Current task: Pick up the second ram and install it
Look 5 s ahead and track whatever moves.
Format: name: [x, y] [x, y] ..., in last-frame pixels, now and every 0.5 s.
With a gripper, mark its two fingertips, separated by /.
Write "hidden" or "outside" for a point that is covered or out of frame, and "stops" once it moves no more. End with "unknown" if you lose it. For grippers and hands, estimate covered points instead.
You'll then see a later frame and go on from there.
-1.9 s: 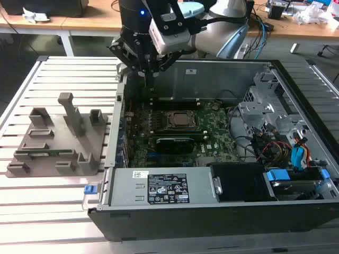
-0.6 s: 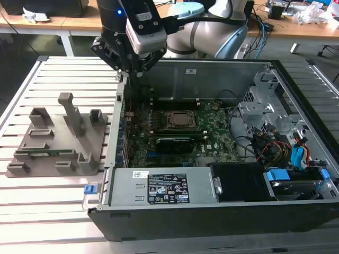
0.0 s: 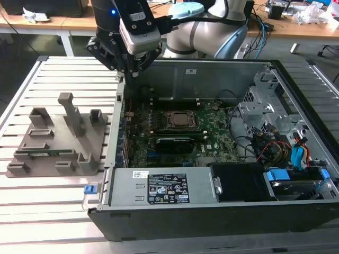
gripper: [128, 92]/[128, 92] [122, 92]/[121, 92] [113, 92]/[113, 92] [107, 92]/[106, 92] [100, 93]/[100, 93] [93, 93]/[93, 93] [84, 93]/[84, 93] [73, 93]/[73, 93] [67, 93]/[66, 93] [59, 93]/[59, 93] [53, 93]/[53, 93]

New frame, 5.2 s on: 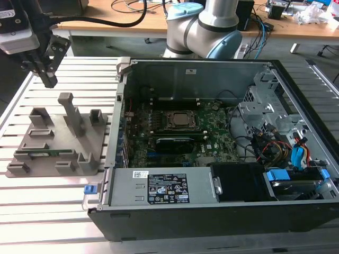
gripper: [51, 93]/[51, 93] [45, 93]/[44, 93] [37, 94]/[37, 94] [30, 94]/[29, 94] [24, 94]/[24, 94] [18, 94]/[18, 94] [14, 94]/[14, 94] [19, 95]/[19, 94] [19, 97]/[19, 97] stops

